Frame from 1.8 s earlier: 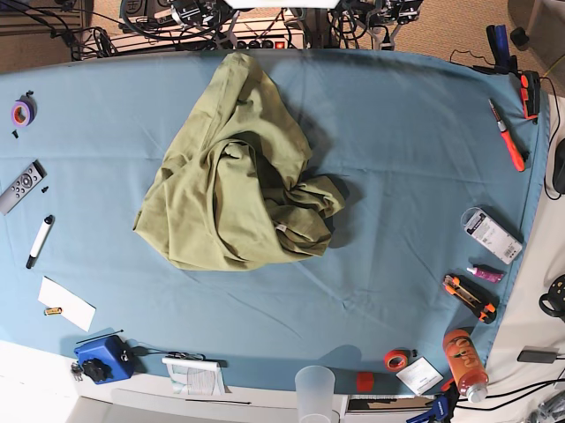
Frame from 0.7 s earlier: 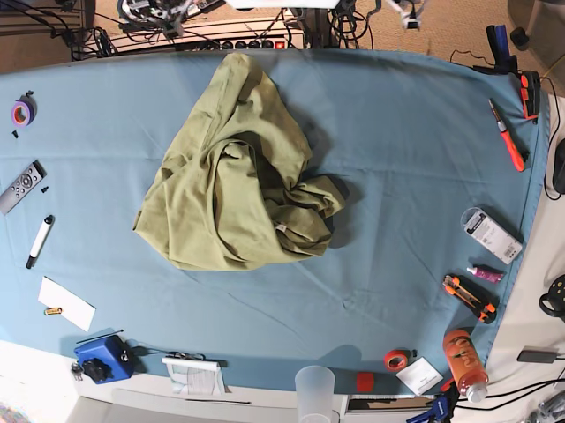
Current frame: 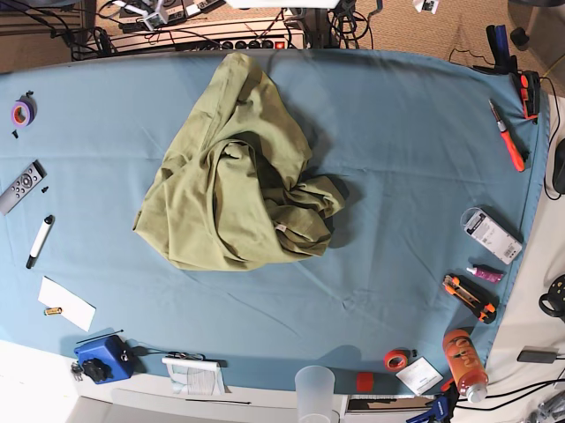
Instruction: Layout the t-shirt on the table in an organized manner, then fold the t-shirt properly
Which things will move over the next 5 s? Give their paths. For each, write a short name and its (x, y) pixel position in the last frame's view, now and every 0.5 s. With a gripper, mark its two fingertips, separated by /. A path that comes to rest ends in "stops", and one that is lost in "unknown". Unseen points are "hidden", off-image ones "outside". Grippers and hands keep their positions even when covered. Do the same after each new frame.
olive green t-shirt: (237, 180) (237, 180) (237, 180) (237, 180) (237, 180) (237, 180) (237, 180) (237, 180) (237, 180) (240, 183) (288, 188)
robot's left gripper: outside (398, 4)/(397, 4) (397, 44)/(396, 43) (406, 87)/(396, 83) (415, 102)/(389, 92) (403, 135)/(376, 125) (323, 144)/(299, 134) (320, 163)/(291, 154) (301, 159)/(275, 153) (292, 160)/(291, 160) (369, 179)/(368, 179)
robot's right gripper: outside (147, 19)/(147, 19) (151, 57)/(150, 57) (152, 75)/(142, 82) (203, 63)/(183, 82) (189, 110)/(165, 126) (114, 137)/(89, 147) (92, 118)/(68, 126) (92, 118)/(69, 127) (122, 136)/(99, 148) (212, 138)/(194, 159)

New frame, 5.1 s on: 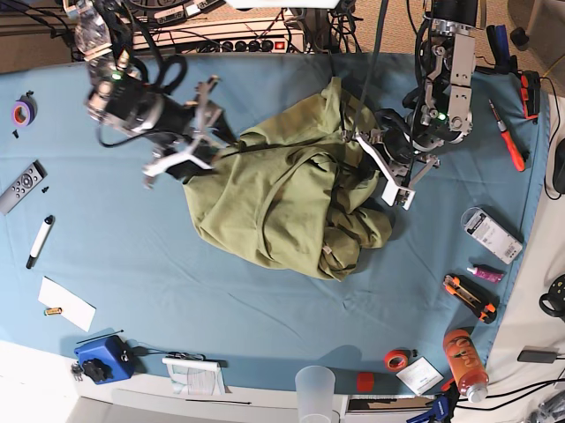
olive green t-shirt: (298, 189) (298, 189) (297, 190) (295, 192) (262, 211) (243, 179) (241, 168) (243, 165) (245, 165) (248, 165) (251, 165)
robot's left gripper: (369, 179)/(368, 179) (369, 180)/(368, 180) (365, 182)/(364, 181) (361, 182)/(360, 182) (361, 180)/(360, 180) (372, 174)/(371, 173) (396, 170)/(395, 169) (420, 164)/(394, 156) (424, 174)/(398, 164) (430, 183)/(403, 174) (430, 198)/(400, 186)
robot's right gripper: (229, 138)/(213, 161) (268, 160)/(261, 186) (286, 145)/(285, 165) (256, 215)/(256, 216) (117, 254)/(116, 254) (47, 156)/(46, 156) (72, 116)/(71, 116) (66, 127)/(53, 127) (74, 217)/(60, 219) (127, 231)/(115, 234) (135, 224)/(122, 227)

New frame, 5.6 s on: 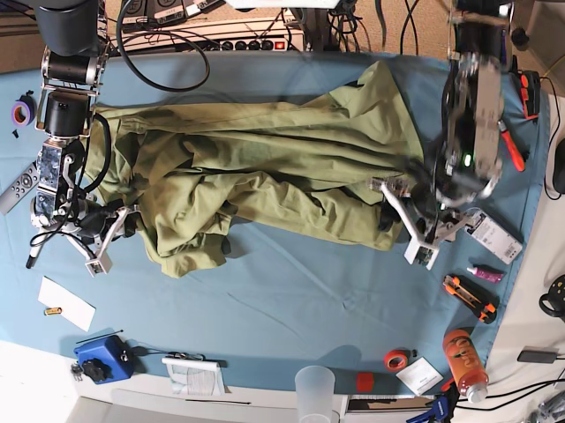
olive green t-shirt: (255, 166) (266, 175) (276, 183) (287, 192) (288, 192) (286, 197) (279, 208) (272, 219) stops
robot's left gripper: (408, 244)/(380, 235) (384, 231)/(371, 228) (396, 298)/(395, 298) (415, 309)/(414, 309) (414, 306)/(412, 306) (413, 302)/(411, 301) (413, 300)/(411, 300) (416, 314)/(414, 314) (434, 318)/(406, 315) (430, 306)/(401, 300) (419, 215)/(390, 205)
robot's right gripper: (134, 223)/(122, 226) (147, 231)/(146, 231) (114, 264)/(114, 264) (86, 274)/(86, 274) (166, 247)/(150, 252) (185, 241)/(170, 249) (158, 255)/(156, 255) (111, 276)/(109, 276) (116, 297)/(105, 297) (96, 292)/(86, 293) (102, 209)/(87, 214)

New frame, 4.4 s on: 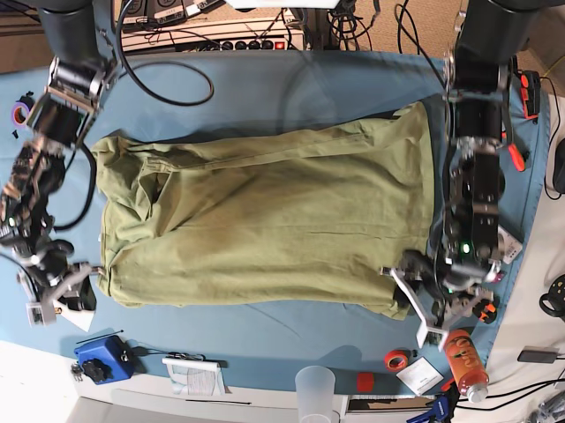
robot's left gripper: (432, 315)/(403, 309) (419, 225)/(390, 215) (427, 180)/(398, 171) (424, 169)/(396, 159) stops
robot's right gripper: (98, 302)/(88, 303) (96, 225)/(84, 228) (122, 183)/(103, 192) (98, 178)/(79, 180) (105, 130)/(88, 129) (100, 188)/(82, 191) (142, 183)/(125, 190) (131, 205)/(129, 206) (132, 177)/(130, 178) (122, 167)/(118, 169) (125, 137)/(123, 137)

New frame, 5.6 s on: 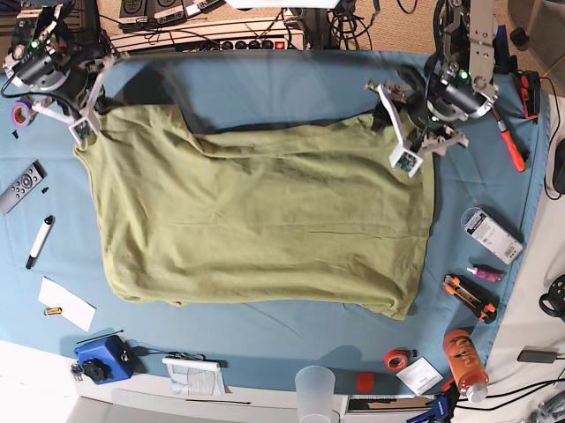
olive green t-shirt: (260, 212) (256, 206) (254, 200) (256, 194) (257, 188) (256, 181) (255, 183) (252, 202) (249, 209) stops
robot's left gripper: (402, 149)/(375, 134) (406, 131)/(380, 116) (410, 108)/(408, 107) (430, 108)/(428, 107) (428, 92)/(427, 92) (435, 89)/(433, 89) (441, 102)/(440, 102) (420, 158)/(418, 157) (423, 208)/(422, 208) (414, 215)/(412, 215) (418, 222)/(414, 220)
robot's right gripper: (104, 93)/(103, 94) (107, 74)/(106, 74) (99, 77)/(98, 77) (89, 81)/(88, 82) (92, 70)/(91, 71) (75, 67)/(74, 67) (75, 92)/(74, 92) (65, 148)/(64, 148) (89, 178)/(88, 178) (104, 193)/(103, 194) (102, 194)/(100, 194)

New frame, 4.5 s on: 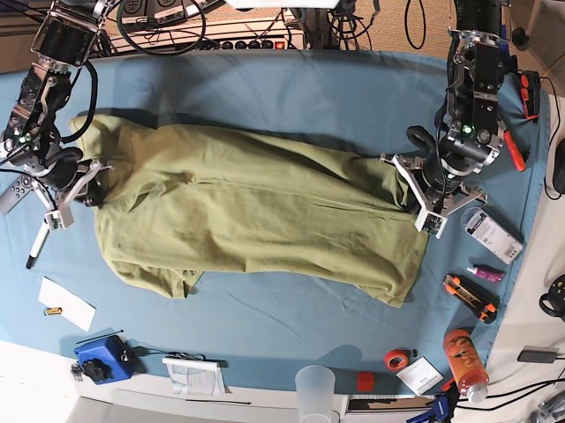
olive green t-shirt: (245, 210) (246, 212) (246, 212) (247, 212) (247, 212) (247, 212) (247, 212) (249, 211) (252, 203) (248, 183) (246, 174)
robot's left gripper: (414, 215)/(412, 215) (418, 222)/(414, 220) (435, 222)/(410, 216) (417, 183)/(393, 179) (426, 184)/(402, 181) (426, 185)/(402, 181) (426, 185)/(402, 181) (417, 183)/(414, 183) (419, 162)/(416, 162) (421, 144)/(418, 143) (421, 127)/(417, 126)
robot's right gripper: (104, 193)/(103, 194) (102, 194)/(100, 194) (101, 215)/(89, 216) (88, 213)/(76, 214) (70, 160)/(60, 159) (80, 133)/(72, 131) (96, 131)/(89, 128) (102, 142)/(100, 142) (83, 140)/(82, 140) (64, 126)/(62, 125) (66, 117)/(64, 117)

